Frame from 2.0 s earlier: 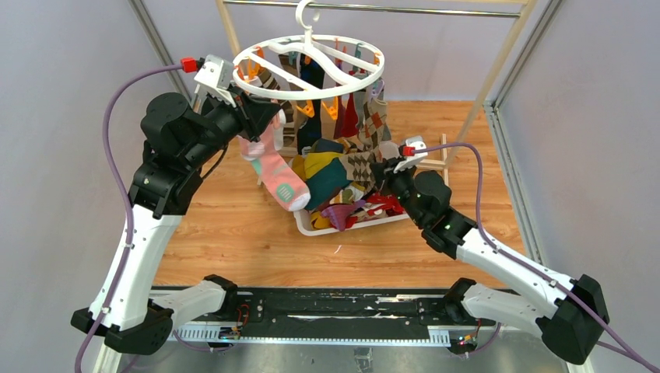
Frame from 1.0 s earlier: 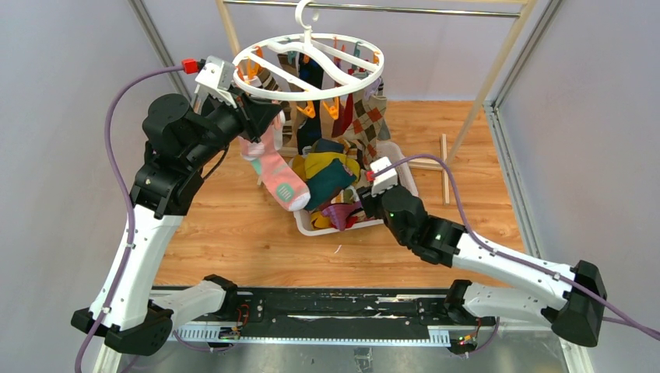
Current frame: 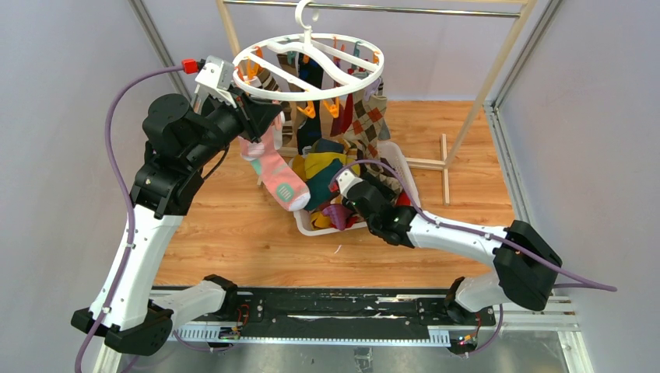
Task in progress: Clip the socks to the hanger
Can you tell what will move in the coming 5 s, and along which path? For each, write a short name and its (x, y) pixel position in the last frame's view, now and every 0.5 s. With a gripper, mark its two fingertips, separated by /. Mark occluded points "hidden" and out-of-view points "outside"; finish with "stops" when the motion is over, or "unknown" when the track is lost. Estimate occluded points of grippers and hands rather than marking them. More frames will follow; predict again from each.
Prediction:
brown argyle sock: (377, 181) (368, 180) (369, 184) (369, 189) (357, 201) (355, 211) (356, 215) (356, 216) (356, 216) (356, 216) (354, 208)
robot's right gripper: (368, 198)/(380, 184) (378, 176)/(378, 175) (363, 186)/(363, 186) (379, 161)/(380, 161) (347, 179)/(347, 179) (351, 189)/(353, 189) (340, 185)/(354, 181) (333, 193)/(345, 186) (339, 188)/(348, 182) (344, 190)/(349, 186) (348, 185)/(349, 184)

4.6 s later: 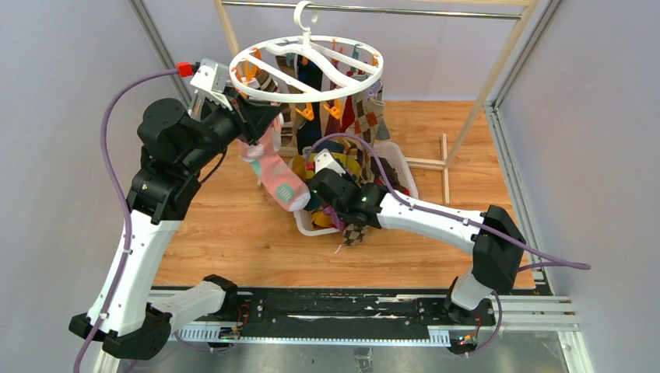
brown argyle sock: (356, 216) (354, 205) (346, 197) (313, 189) (300, 187) (306, 189) (299, 183) (296, 185) (305, 182) (305, 183) (300, 178)
robot's right gripper: (346, 191)/(351, 187) (347, 174)/(347, 173) (332, 154)/(333, 153) (292, 153)/(293, 152) (286, 147)/(287, 146) (289, 144)/(290, 144) (290, 137)/(291, 137) (284, 141)/(285, 140) (293, 137)/(294, 136) stops

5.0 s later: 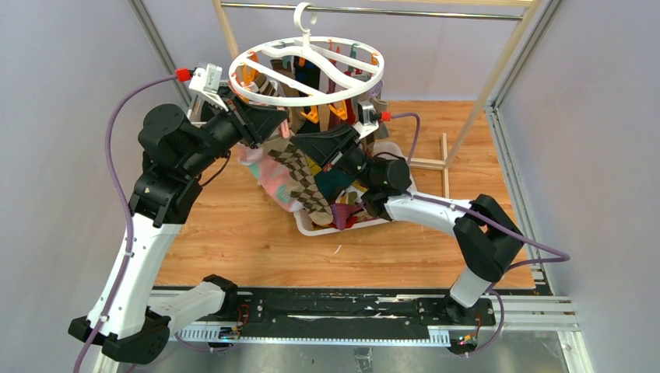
brown argyle sock: (300, 177) (299, 173) (299, 169) (297, 165) (301, 166) (299, 159) (297, 152) stops
robot's left gripper: (283, 110)/(285, 111) (283, 110)/(285, 111) (283, 110)/(285, 111) (282, 110)/(286, 111) (272, 107)/(287, 111) (271, 112)/(285, 116) (274, 116)/(286, 121) stops
robot's right gripper: (292, 136)/(292, 136) (290, 130)/(290, 130) (293, 124)/(293, 124) (295, 121)/(295, 121) (296, 123)/(294, 119) (314, 135)/(319, 126) (311, 112)/(316, 104) (307, 106)/(308, 102) (309, 112)/(311, 106) (312, 106)/(314, 100) (312, 101)/(312, 100)

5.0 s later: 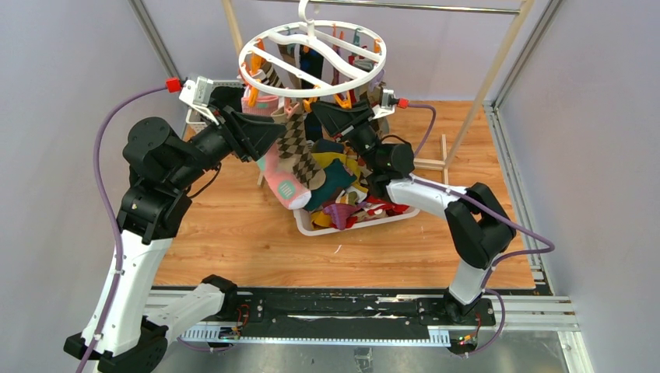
brown argyle sock: (296, 152) (296, 151) (292, 152) (284, 153) (281, 149) (280, 147) (279, 146) (275, 146) (272, 146) (266, 145) (258, 142)
robot's left gripper: (272, 118)/(284, 123) (273, 118)/(284, 124) (274, 119)/(285, 124) (275, 111)/(290, 114) (266, 102)/(283, 102) (272, 100)/(285, 99) (275, 94)/(279, 93) (260, 88)/(264, 88) (256, 95)/(260, 95) (262, 103)/(266, 103) (262, 102)/(266, 103)
robot's right gripper: (312, 102)/(312, 100) (308, 109)/(308, 106) (303, 112)/(304, 110) (279, 117)/(282, 115) (278, 116)/(282, 113) (277, 115)/(281, 113) (271, 122)/(282, 113) (306, 152)/(323, 138) (326, 208)/(341, 190) (308, 225)/(311, 200) (323, 226)/(317, 207)

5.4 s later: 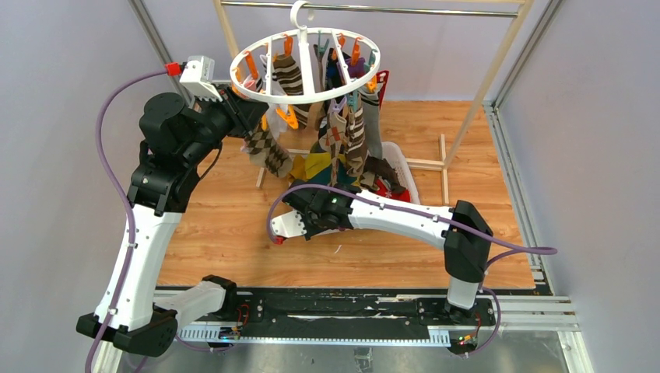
purple sock with yellow cuff: hidden (326, 210) (330, 208) (334, 205) (331, 198) (319, 190) (306, 181) (301, 178) (298, 178) stops
robot's left gripper: (262, 102)/(266, 102) (262, 102)/(266, 102) (261, 102)/(265, 102) (261, 102)/(265, 102) (264, 104)/(268, 104) (270, 105)/(274, 105) (276, 106)/(279, 106) (277, 106)/(280, 106) stops
robot's right gripper: (322, 217)/(321, 215) (312, 182)/(313, 181) (338, 139)/(339, 138) (343, 149)/(344, 148) (311, 175)/(312, 174) (283, 160)/(283, 160) (285, 139)/(285, 139) (285, 138)/(285, 137) (276, 140)/(276, 140) (276, 140)/(275, 140) (280, 135)/(279, 134)

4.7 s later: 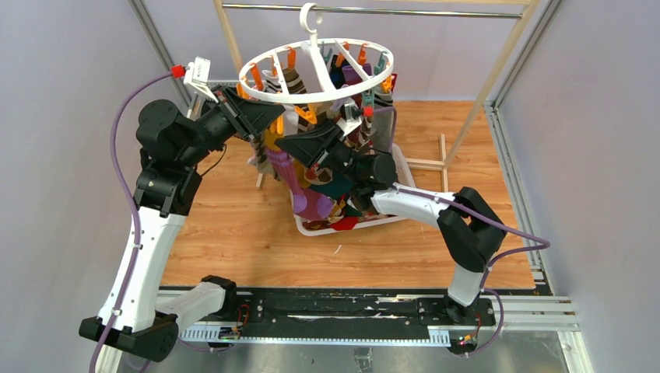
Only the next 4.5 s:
purple sock with yellow cuff: (295, 177) (296, 176) (295, 174) (291, 170) (287, 167) (288, 164) (296, 164) (302, 162) stops
robot's left gripper: (281, 106)/(283, 106) (282, 108)/(284, 108) (282, 108)/(284, 108) (281, 107)/(284, 108) (280, 107)/(285, 108) (277, 111)/(285, 113) (269, 114)/(278, 116) (273, 119)/(281, 123) stops
robot's right gripper: (276, 139)/(276, 139) (281, 133)/(281, 133) (284, 130)/(284, 129) (284, 127)/(284, 126) (284, 126)/(284, 125) (290, 128)/(286, 123) (306, 145)/(308, 137) (324, 130)/(337, 120) (320, 119)/(332, 107) (313, 121)/(323, 109)

